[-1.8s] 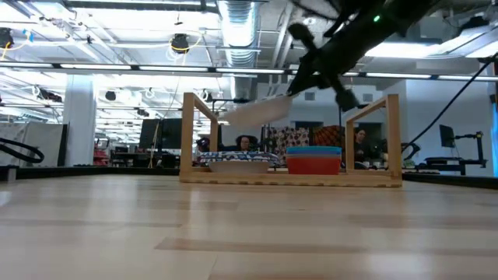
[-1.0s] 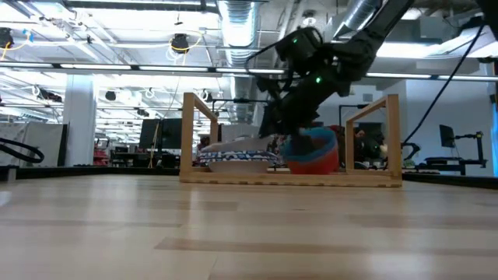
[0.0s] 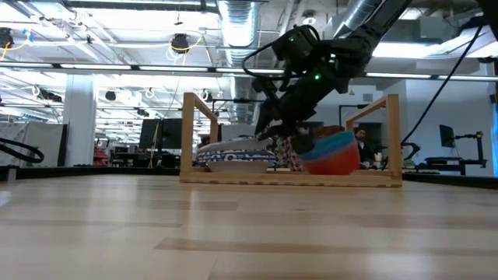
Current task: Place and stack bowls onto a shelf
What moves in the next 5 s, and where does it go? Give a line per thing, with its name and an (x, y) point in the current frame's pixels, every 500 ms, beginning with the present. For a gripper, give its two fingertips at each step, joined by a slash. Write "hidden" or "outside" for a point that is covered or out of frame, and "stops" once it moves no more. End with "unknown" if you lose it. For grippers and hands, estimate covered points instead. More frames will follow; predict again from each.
stack of red and blue bowls: (330, 154) (345, 160) stops
robot's left gripper: outside outside outside outside outside outside outside outside (108, 4)/(108, 4) (125, 33)/(125, 33) (126, 50)/(126, 50)
robot's right gripper: (255, 132)/(259, 137) (263, 115)/(274, 128) (257, 52)/(266, 70) outside outside outside outside outside outside outside outside

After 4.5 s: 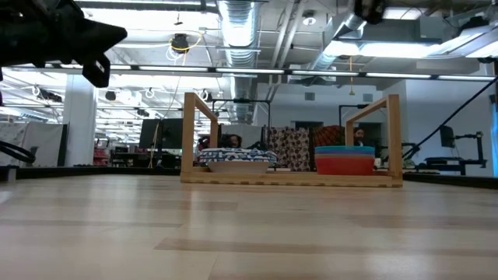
robot's left gripper: (125, 33)/(125, 33) (126, 50)/(126, 50) (124, 74)/(124, 74) stops
robot's right gripper: outside outside outside outside (421, 27)/(421, 27) (424, 51)/(424, 52) (433, 80)/(429, 83) (428, 66)/(424, 69) (403, 51)/(401, 54) (403, 69)/(401, 72) (403, 71)/(401, 74)

